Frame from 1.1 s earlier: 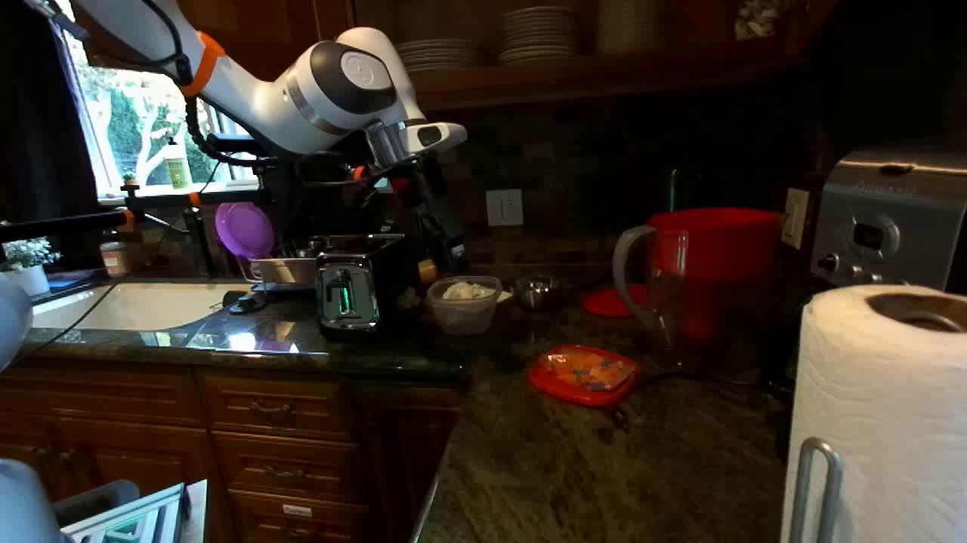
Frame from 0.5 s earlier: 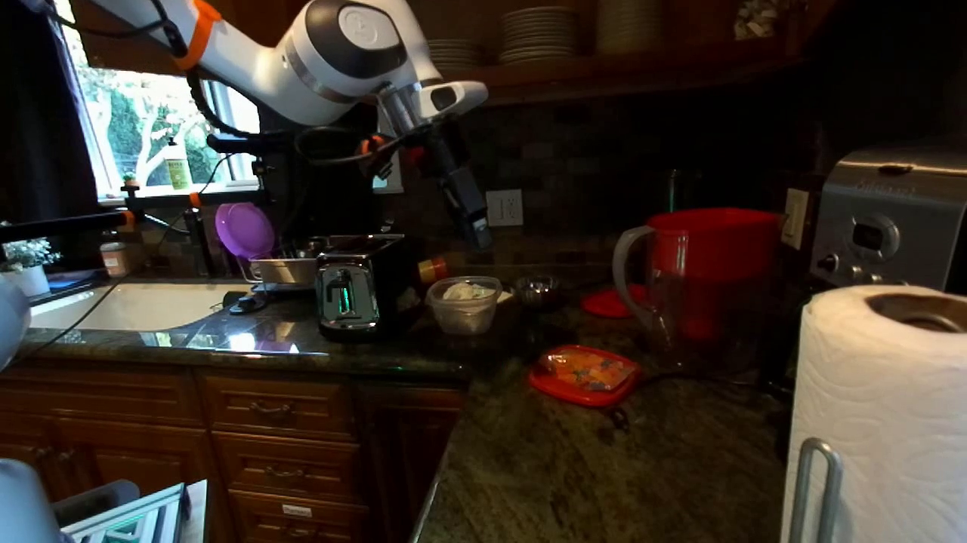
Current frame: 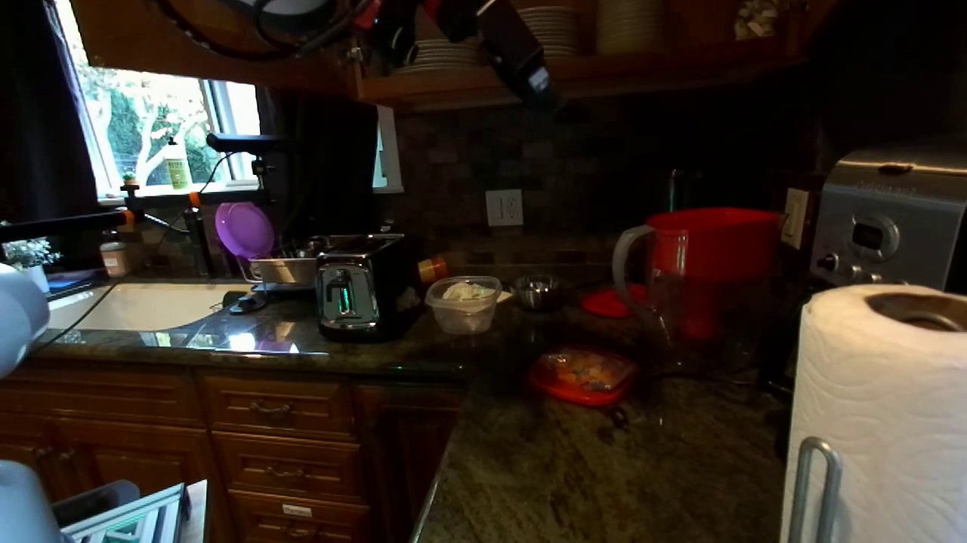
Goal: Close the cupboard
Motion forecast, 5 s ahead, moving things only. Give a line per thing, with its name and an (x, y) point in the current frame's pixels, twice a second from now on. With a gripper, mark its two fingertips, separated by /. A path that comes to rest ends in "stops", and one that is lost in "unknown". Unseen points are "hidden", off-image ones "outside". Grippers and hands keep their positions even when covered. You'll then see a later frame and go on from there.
robot gripper: (553, 110)/(541, 110) (586, 58)/(574, 59) outside outside outside outside outside outside outside outside outside

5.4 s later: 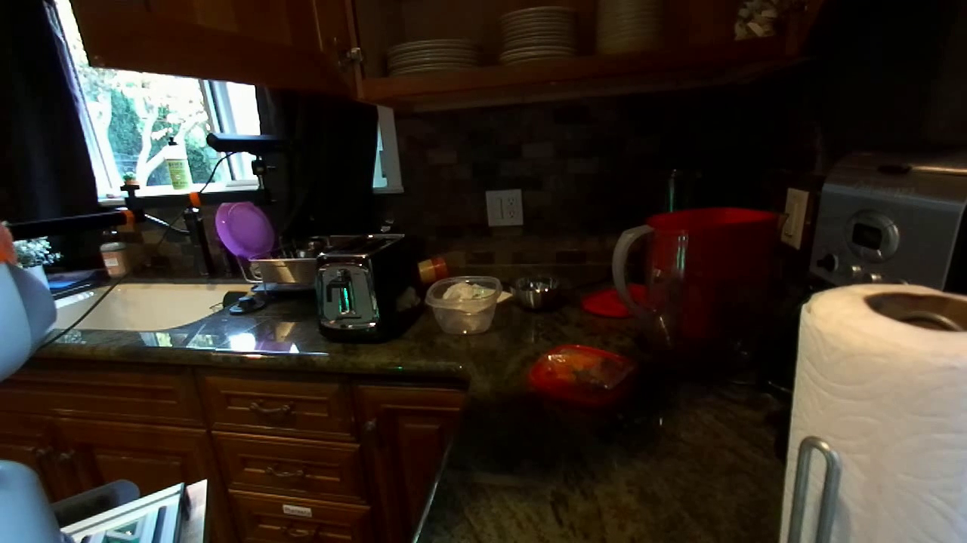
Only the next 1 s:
wooden cupboard door: (813, 18) (778, 20) (710, 29)

